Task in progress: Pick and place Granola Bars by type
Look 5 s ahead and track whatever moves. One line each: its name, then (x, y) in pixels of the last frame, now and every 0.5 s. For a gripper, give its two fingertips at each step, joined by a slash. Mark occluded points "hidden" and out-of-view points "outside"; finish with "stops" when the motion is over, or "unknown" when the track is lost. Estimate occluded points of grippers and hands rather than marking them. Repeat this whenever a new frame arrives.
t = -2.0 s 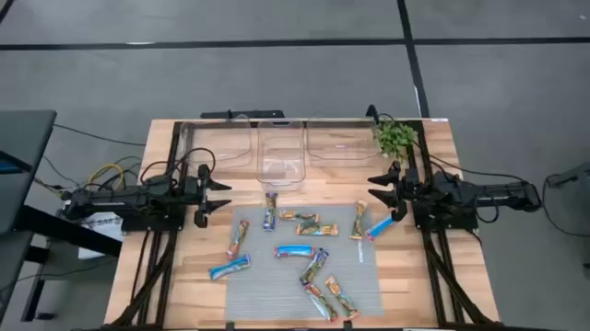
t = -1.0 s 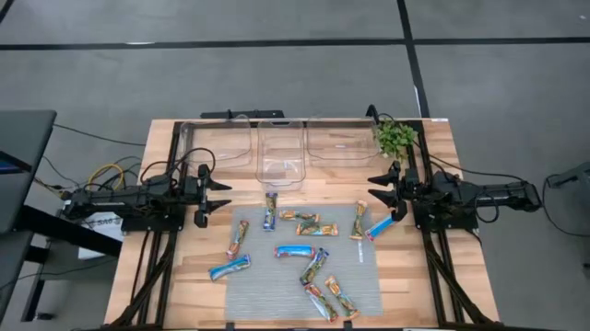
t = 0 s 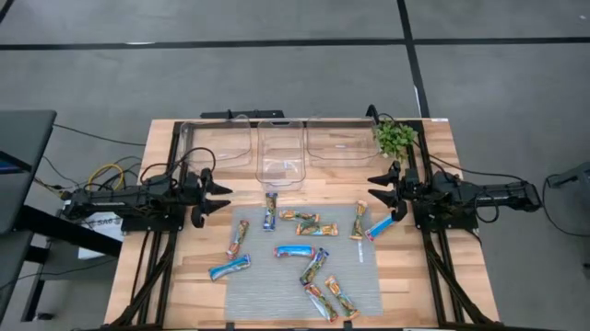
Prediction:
red and green granola bar: (238, 239) (238, 239) (238, 239) (238, 239) (238, 239) (238, 239) (238, 239) (240, 237) (250, 227) (266, 207) (271, 175)
robot's left gripper: (233, 193)/(231, 202) (232, 187)/(231, 187) (232, 183)/(236, 185) (235, 205)/(242, 212) (228, 216)/(236, 223) (235, 233)/(243, 239) (236, 235)/(244, 241) (239, 237)/(242, 240) (257, 223)/(258, 225) (279, 194)/(279, 196) (278, 182)/(278, 184)

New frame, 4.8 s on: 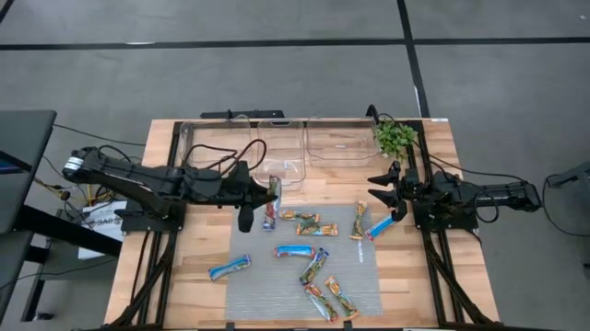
red and green granola bar: (274, 196) (269, 150) (269, 135) (277, 142) (287, 162) (292, 169) stops
robot's left gripper: (277, 193)/(278, 195) (272, 145)/(273, 147) (260, 115)/(262, 116) (286, 145)/(287, 146) (286, 156)/(289, 161) (289, 149)/(294, 156) (286, 133)/(291, 141) (281, 174)/(282, 185) (266, 216)/(264, 228) (258, 208)/(264, 214) (272, 217)/(280, 219)

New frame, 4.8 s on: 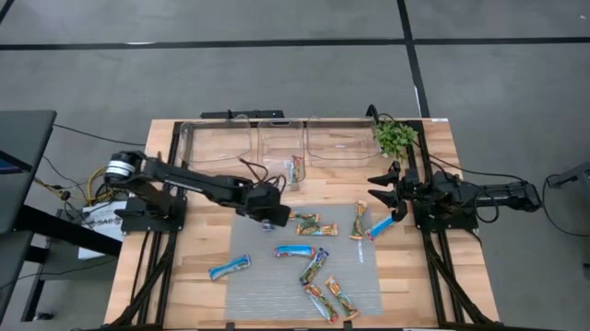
robot's left gripper: (273, 217)/(281, 219) (268, 215)/(277, 216) (288, 215)/(294, 221) (285, 208)/(278, 215) (272, 215)/(263, 218) (276, 215)/(268, 217) (273, 219)/(264, 221) (275, 221)/(267, 223) (284, 216)/(277, 218) (280, 217)/(279, 217) (289, 207)/(288, 208)

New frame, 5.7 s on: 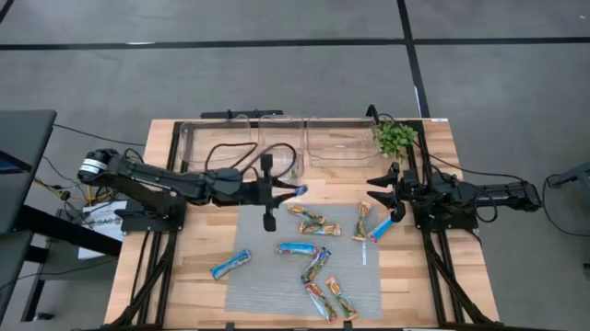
blue granola bar: (299, 191) (301, 183) (316, 144) (325, 135) (330, 142) (331, 149) stops
robot's left gripper: (302, 188)/(302, 191) (303, 176)/(303, 178) (318, 134)/(319, 136) (335, 122)/(335, 124) (333, 128)/(335, 134) (333, 126)/(336, 133) (330, 141)/(331, 148) (288, 178)/(290, 186) (242, 211)/(244, 218) (232, 216)/(233, 223) (231, 242)/(233, 248)

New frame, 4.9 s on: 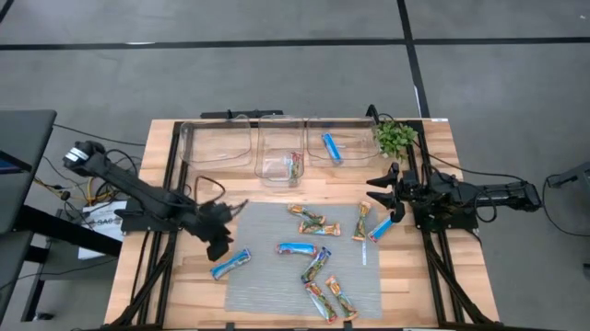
blue granola bar: (230, 264) (230, 264) (230, 264) (230, 264) (230, 264) (230, 264) (235, 262) (243, 260) (254, 252) (274, 218) (295, 184)
robot's left gripper: (232, 235)/(233, 242) (234, 258)/(237, 264) (232, 253)/(235, 260) (231, 255)/(235, 267) (231, 255)/(236, 269) (232, 253)/(237, 266) (233, 255)/(236, 262) (241, 260)/(243, 264) (263, 245)/(266, 249) (293, 197)/(295, 199) (298, 175)/(299, 176)

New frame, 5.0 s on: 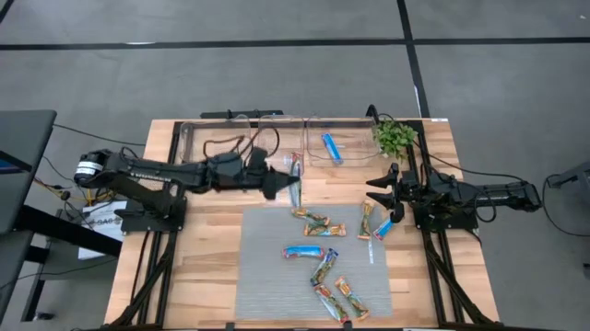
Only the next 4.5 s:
blue granola bar: (295, 184) (301, 146) (325, 132) (324, 120) (324, 124) (324, 135) (320, 149) (320, 149) hidden (320, 149)
robot's left gripper: (298, 175)/(299, 176) (301, 138)/(302, 139) (328, 125)/(329, 126) (326, 114)/(328, 119) (326, 115)/(327, 119) (325, 114)/(328, 124) (327, 121)/(330, 131) (339, 166)/(338, 177) (339, 197)/(336, 209) (322, 199)/(318, 211)

